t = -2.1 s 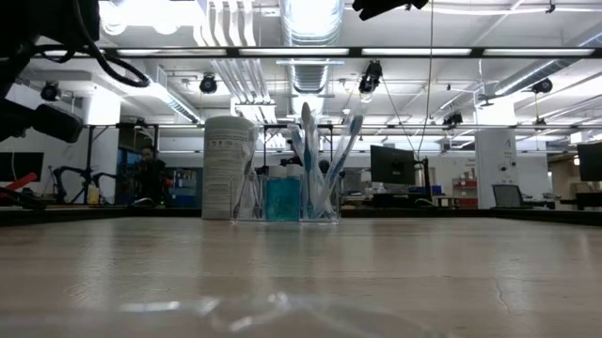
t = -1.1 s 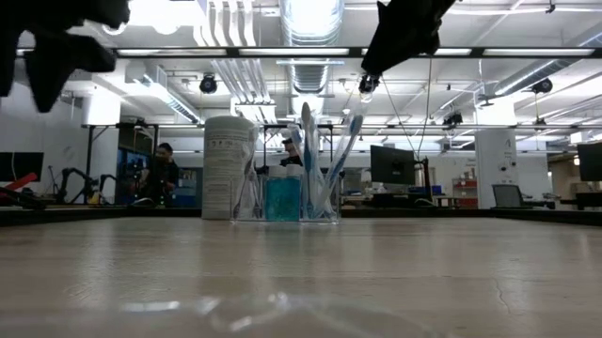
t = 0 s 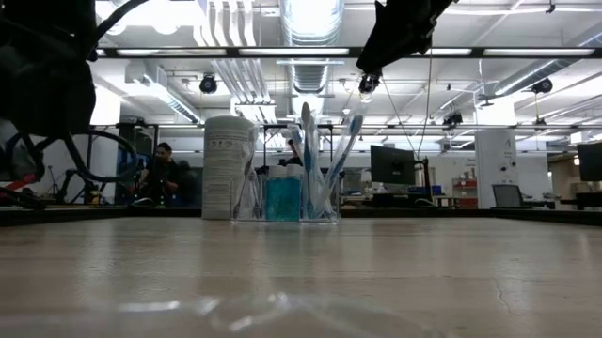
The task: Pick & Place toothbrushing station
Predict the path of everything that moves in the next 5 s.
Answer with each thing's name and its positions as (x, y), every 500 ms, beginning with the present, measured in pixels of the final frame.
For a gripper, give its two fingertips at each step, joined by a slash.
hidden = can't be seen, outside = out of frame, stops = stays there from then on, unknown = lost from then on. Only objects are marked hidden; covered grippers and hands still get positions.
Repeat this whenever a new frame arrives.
robot's left gripper: outside outside outside outside outside outside outside (23, 203)/(2, 195) (53, 158)/(70, 161) (74, 174)/(97, 173) (48, 201)/(73, 202)

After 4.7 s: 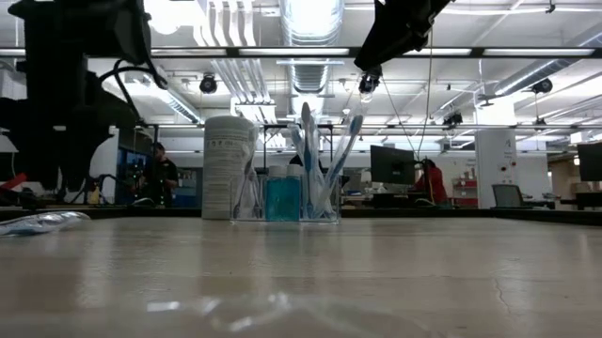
plastic-wrapped blue toothbrush: (30, 224) (30, 224) (30, 224) (30, 224) (47, 211) (107, 166) (176, 115) (245, 64) (280, 78) (314, 91) (334, 115)
robot's left gripper: (52, 187)/(75, 189) (59, 207)/(84, 207) (53, 227)/(78, 226) (65, 226)/(69, 226) (90, 212)/(91, 212) (178, 113)/(180, 112) (232, 8)/(233, 7) (259, 20)/(261, 18) outside (329, 20)/(330, 19) (345, 63)/(346, 62)
robot's right gripper: (357, 65)/(362, 69) (357, 66)/(362, 69) (357, 66)/(362, 69) (357, 65)/(362, 69) (357, 66)/(362, 69) (358, 66)/(362, 70) (357, 64)/(363, 68) (382, 12)/(387, 22) (402, 7)/(405, 19) (402, 13)/(405, 24) (402, 14)/(405, 25)

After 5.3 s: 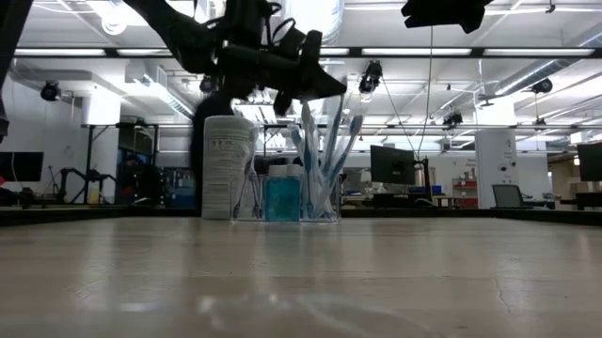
plastic-wrapped blue toothbrush: (332, 137) (329, 159) (331, 158) stops
robot's left gripper: (344, 88)/(346, 87) (343, 115)/(344, 114) (339, 121)/(342, 118) (339, 117)/(347, 110) (341, 81)/(349, 73) (343, 80)/(352, 72) (344, 69)/(349, 60) (255, 56)/(259, 51) (193, 34)/(194, 20) (141, 76)/(150, 64) (61, 105)/(84, 100)
robot's right gripper: (402, 14)/(405, 25) (403, 15)/(405, 26) (403, 15)/(405, 26) (403, 16)/(405, 26) (403, 16)/(405, 26) (403, 16)/(405, 26) (391, 40)/(397, 49) (378, 58)/(389, 64) (379, 53)/(390, 59) (378, 53)/(389, 59) (376, 53)/(385, 59)

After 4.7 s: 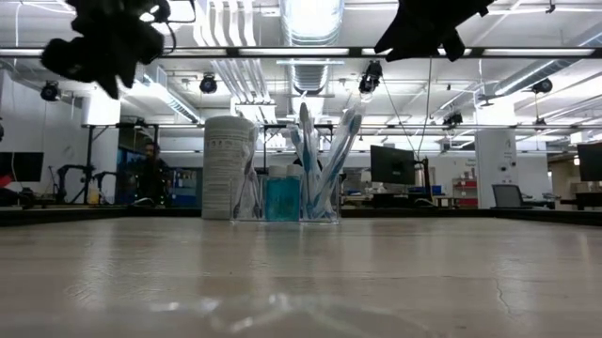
plastic-wrapped blue toothbrush: (335, 158) (335, 158) (335, 158) (335, 158) (335, 158) (335, 158) (335, 158) (333, 158) (328, 158) (324, 158) (296, 152)
clear organizer with toiletries: (285, 195) (285, 195) (285, 195) (285, 195) (285, 195) (285, 195) (285, 195) (285, 195) (284, 195) (283, 195) (273, 195)
robot's left gripper: (117, 97)/(130, 87) (29, 91)/(63, 85) (144, 110)/(163, 94) (170, 78)/(182, 62) (167, 52)/(175, 34) (167, 52)/(175, 34) (166, 48)/(174, 29) stops
robot's right gripper: (375, 52)/(385, 59) (376, 54)/(385, 58) (382, 64)/(391, 69) (384, 84)/(395, 93) (377, 92)/(386, 104) (372, 121)/(380, 133) (359, 153)/(365, 165) (334, 170)/(340, 181) (327, 176)/(334, 188) (318, 173)/(325, 186) (305, 163)/(314, 178)

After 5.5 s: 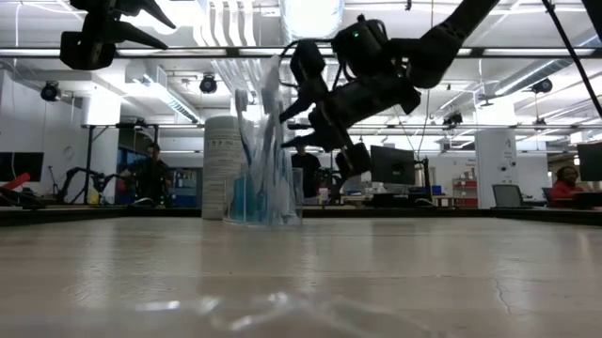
robot's left gripper: (167, 47)/(174, 28) (167, 46)/(174, 27) (165, 42)/(172, 23) (165, 42)/(172, 22) (165, 41)/(172, 22) (165, 40)/(171, 21) (167, 41)/(171, 22) (149, 55)/(152, 35) (93, 113)/(111, 100) outside/(18, 132) outside/(32, 129)
robot's right gripper: (270, 125)/(278, 142) (276, 118)/(284, 135) (296, 134)/(304, 148) (305, 155)/(316, 168) (303, 157)/(315, 171) (288, 80)/(294, 96) outside outside outside outside/(381, 1) outside/(380, 11)

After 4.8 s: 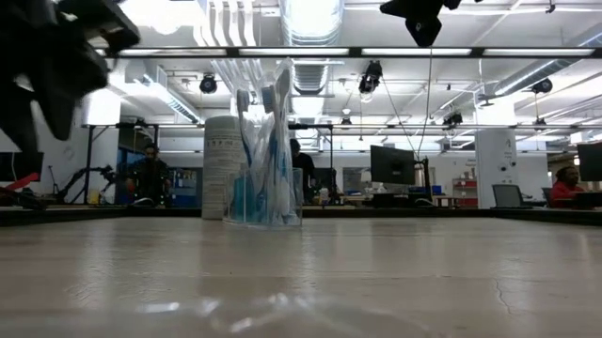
robot's left gripper: (30, 149)/(60, 137) (23, 156)/(63, 142) (39, 158)/(88, 139) outside/(34, 68) outside outside outside outside outside outside/(1, 68) outside
robot's right gripper: outside/(381, 8) (379, 4)/(375, 19) (368, 28)/(365, 43) (354, 85)/(353, 96) (330, 79)/(327, 93) outside (444, 32)/(430, 46) (454, 44)/(440, 58) (457, 37)/(443, 51) stops

